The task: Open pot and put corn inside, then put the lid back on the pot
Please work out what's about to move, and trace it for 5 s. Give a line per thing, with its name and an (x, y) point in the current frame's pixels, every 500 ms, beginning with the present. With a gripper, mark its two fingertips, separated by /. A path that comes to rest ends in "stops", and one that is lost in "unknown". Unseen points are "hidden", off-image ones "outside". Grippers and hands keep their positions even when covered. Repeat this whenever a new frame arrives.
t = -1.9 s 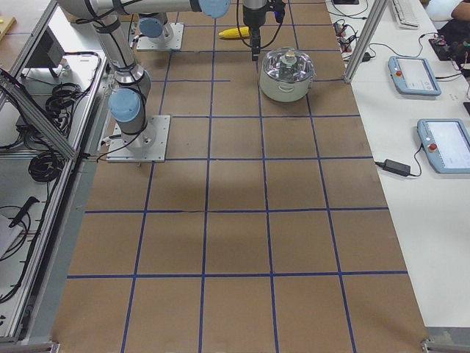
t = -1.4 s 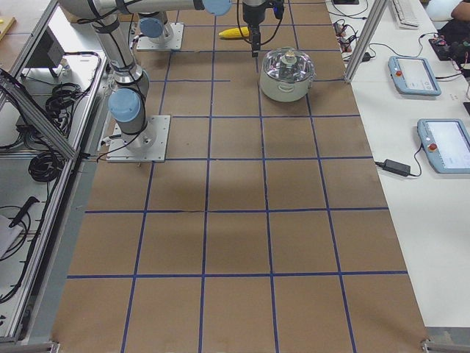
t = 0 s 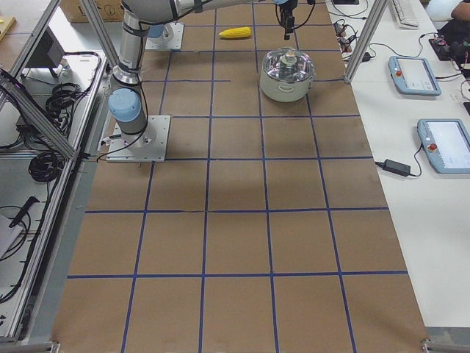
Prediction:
glass pot lid: (288, 64) (288, 64) (288, 64) (288, 64) (288, 64) (287, 59) (284, 52) (277, 53) (268, 62) (262, 69) (259, 73)
robot's left gripper: outside outside outside outside outside outside outside outside/(249, 1) (244, 18)/(246, 26) (241, 28)/(242, 37) (241, 32)/(242, 36)
robot's right gripper: (283, 28)/(287, 40) (284, 40)/(288, 52) (288, 47)/(291, 59) (289, 50)/(292, 61) (290, 54)/(292, 60) (288, 51)/(290, 58) (287, 35)/(290, 42) (279, 39)/(282, 47) (270, 48)/(273, 56) (259, 59)/(261, 67) (258, 62)/(260, 70)

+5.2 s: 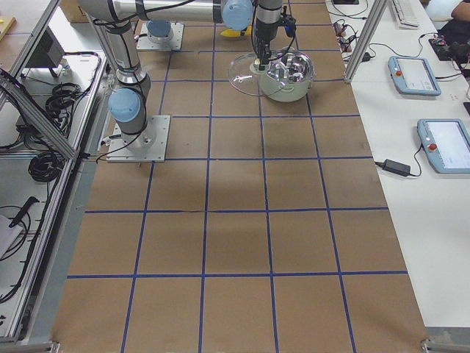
glass pot lid: (258, 74) (262, 73) (263, 73) (264, 74) (264, 77) (264, 79) (265, 79) (271, 71) (277, 63) (282, 58) (284, 59)
yellow corn cob: (236, 32) (247, 21) (277, 25) (293, 37) (290, 51) (288, 62) (287, 71) stops
robot's left gripper: (243, 31)/(243, 35) (261, 21)/(262, 23) (290, 20)/(290, 22) (302, 39)/(303, 42) (296, 53)/(297, 56) (292, 59)/(292, 62) (294, 54)/(294, 63) (297, 39)/(298, 50) (287, 5)/(289, 14) outside outside
robot's right gripper: (260, 62)/(262, 70) (264, 60)/(266, 68) (265, 59)/(267, 67) (265, 62)/(267, 70) (266, 65)/(268, 73) (267, 65)/(268, 74) (267, 66)/(268, 74) (267, 62)/(269, 70) (275, 48)/(278, 56) (285, 46)/(288, 53) (290, 47)/(294, 54)

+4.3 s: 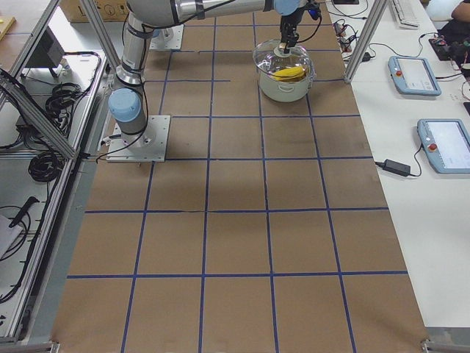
robot's right gripper: (282, 46)/(286, 53) (288, 47)/(292, 54) (290, 47)/(294, 54) (289, 49)/(293, 56) (288, 50)/(292, 57) (289, 52)/(292, 59) (289, 51)/(293, 59) (290, 46)/(297, 58) (287, 38)/(294, 50) (272, 39)/(277, 51) (261, 35)/(266, 48)

